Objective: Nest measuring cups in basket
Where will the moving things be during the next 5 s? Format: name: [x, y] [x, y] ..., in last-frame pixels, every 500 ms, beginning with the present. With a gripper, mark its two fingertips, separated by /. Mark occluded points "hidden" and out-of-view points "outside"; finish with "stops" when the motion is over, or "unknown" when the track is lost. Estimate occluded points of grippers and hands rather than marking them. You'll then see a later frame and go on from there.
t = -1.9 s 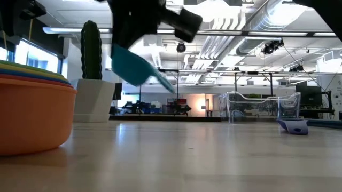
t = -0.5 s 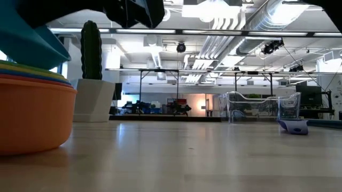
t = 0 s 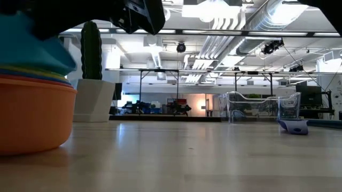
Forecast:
teal measuring cup: [32, 47] [51, 76] [51, 76] [50, 75] [47, 74] [30, 71] [25, 71] stops
robot's left gripper: [16, 35]/[4, 32] [16, 35]/[4, 32] outside outside outside outside outside outside outside [6, 42]/outside [45, 52]/[36, 48]
robot's right gripper: [34, 29]/[37, 31] [41, 34]/[44, 37] [100, 76]/[101, 76] [129, 93]/[130, 93] [115, 99]/[115, 99] [64, 70]/[66, 70] outside [18, 97]/[19, 98] [148, 77]/[149, 78] [231, 48]/[231, 48] [204, 51]/[204, 51]

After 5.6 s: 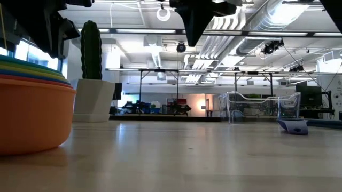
purple measuring cup: [293, 126] [293, 126] [293, 126] [293, 126] [293, 126] [293, 126] [293, 126] [293, 126] [294, 126] [293, 121] [270, 100]
robot's left gripper: [57, 57]/[50, 52] [68, 61]/[64, 57] [72, 67]/[70, 64] [75, 68]/[74, 65] [74, 68]/[73, 65] [80, 70]/[79, 67] [82, 70]/[81, 68] [88, 70]/[88, 68] [91, 72]/[90, 70] [83, 71]/[82, 68] [43, 66]/[39, 63]
robot's right gripper: [192, 46]/[192, 46] [190, 55]/[190, 55] [191, 57]/[191, 57] [191, 57]/[191, 57] [203, 44]/[203, 44] [267, 57]/[267, 57] [277, 84]/[285, 85] [271, 108]/[283, 112] [272, 125]/[285, 126] [278, 125]/[279, 125] [258, 100]/[258, 100]

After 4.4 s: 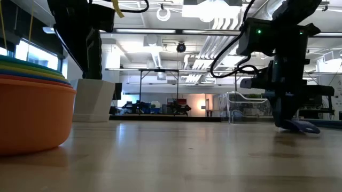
orange measuring cup: [31, 115] [31, 115] [31, 115] [31, 115] [31, 115] [37, 115] [87, 114] [111, 114] [116, 114] [129, 115] [156, 118]
red measuring cup: [30, 106] [30, 106] [30, 106] [30, 106] [30, 106] [36, 106] [84, 106] [108, 107] [113, 107] [126, 108] [154, 110]
blue measuring cup: [29, 97] [29, 97] [29, 97] [29, 97] [29, 97] [34, 97] [81, 98] [104, 99] [109, 99] [123, 100] [152, 102]
yellow measuring cup: [28, 88] [28, 88] [28, 88] [28, 88] [28, 88] [33, 88] [77, 90] [100, 92] [105, 92] [120, 92] [151, 95]
green measuring cup: [27, 80] [27, 80] [27, 80] [27, 80] [27, 80] [31, 80] [74, 82] [96, 85] [100, 85] [116, 85] [149, 88]
teal measuring cup: [25, 72] [25, 72] [25, 72] [25, 72] [25, 72] [29, 72] [69, 74] [91, 78] [96, 79] [113, 78] [148, 81]
purple measuring cup: [297, 125] [275, 106] [254, 80] [247, 69] [250, 66] [250, 66] [253, 67] [259, 68] [260, 68] [260, 68] [256, 63]
robot's left gripper: [88, 71]/[87, 69] [55, 69]/[51, 66] [10, 55]/[1, 49] outside outside outside [43, 121]/[41, 111] [69, 116]/[70, 105] [52, 122]/[51, 111] [76, 121]/[75, 105] [137, 120]/[141, 107]
robot's right gripper: [278, 128]/[279, 128] [262, 106]/[263, 106] [236, 72]/[236, 72] [234, 66]/[234, 66] [237, 63]/[237, 63] [238, 63]/[238, 63] [241, 64]/[241, 64] [245, 66]/[245, 66] stops

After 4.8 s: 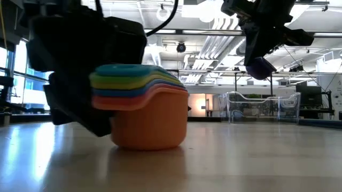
orange measuring cup: [147, 117] [168, 118] [190, 119] stops
red measuring cup: [145, 109] [168, 111] [190, 113] stops
blue measuring cup: [143, 101] [167, 104] [191, 106] stops
yellow measuring cup: [141, 93] [166, 97] [192, 100] stops
green measuring cup: [138, 86] [166, 90] [193, 94] stops
teal measuring cup: [136, 79] [165, 83] [194, 88] stops
purple measuring cup: [260, 68] [248, 54] [237, 41] [218, 42] [199, 43] [194, 52] [196, 71] [196, 80] stops
robot's left gripper: [110, 131]/[112, 117] [167, 105]/[172, 93] [145, 109]/[148, 96] [123, 65]/[124, 56] [84, 65]/[83, 60] [68, 75]/[66, 73] [69, 74]/[67, 73] [70, 75]/[68, 73] [58, 72]/[56, 71] [51, 57]/[49, 53] [66, 30]/[61, 21]
robot's right gripper: [246, 66]/[246, 66] [247, 67]/[247, 67] [224, 46]/[224, 46] [196, 35]/[196, 35] [176, 41]/[176, 41] [171, 59]/[171, 59] [173, 67]/[179, 70] [171, 63]/[180, 67] [182, 34]/[188, 38] [225, 36]/[230, 38] [251, 32]/[257, 34]

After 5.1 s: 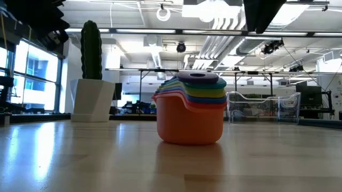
robot's left gripper: [68, 24]/[63, 15] [50, 12]/[40, 1] [51, 14]/[41, 4] [54, 35]/[44, 27] stops
robot's right gripper: [251, 32]/[257, 34] [254, 29]/[261, 31] [250, 27]/[257, 29] [224, 12]/[232, 15] outside outside outside outside outside/[210, 9] [165, 46]/[240, 67] [163, 99]/[237, 113]

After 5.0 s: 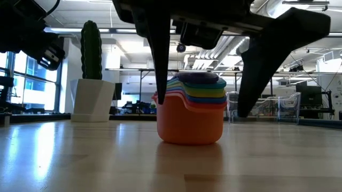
orange measuring cup: [190, 119] [190, 119] [187, 119] [183, 118] [178, 109] [177, 97] [178, 86] [175, 87] [171, 85] [194, 80] [216, 75]
red measuring cup: [190, 113] [191, 113] [189, 113] [183, 113] [179, 103] [178, 91] [178, 81] [176, 83] [172, 81] [195, 76] [218, 71]
blue measuring cup: [191, 106] [193, 107] [190, 107] [184, 108] [179, 97] [178, 85] [179, 76] [177, 78] [173, 77] [196, 73] [219, 68]
yellow measuring cup: [192, 100] [194, 100] [192, 101] [186, 102] [181, 91] [179, 80] [180, 70] [178, 74] [174, 73] [198, 69] [221, 65]
green measuring cup: [193, 94] [196, 94] [193, 96] [188, 98] [182, 86] [180, 75] [181, 66] [179, 70] [175, 69] [199, 66] [222, 63]
teal measuring cup: [194, 88] [198, 89] [196, 90] [190, 93] [184, 81] [182, 70] [183, 61] [181, 66] [177, 65] [200, 62] [223, 60]
purple measuring cup: [196, 80] [202, 81] [201, 84] [196, 87] [189, 74] [187, 63] [186, 55] [184, 62] [180, 61] [203, 59] [225, 57]
robot's right gripper: [163, 99]/[237, 113] [174, 104]/[222, 112] [180, 107]/[209, 111] [178, 108]/[202, 111] [170, 100]/[195, 105] [167, 87]/[192, 92] [174, 71]/[195, 76] [176, 76]/[194, 79] [173, 76]/[189, 78] [186, 73]/[199, 76] [222, 70]/[233, 74]

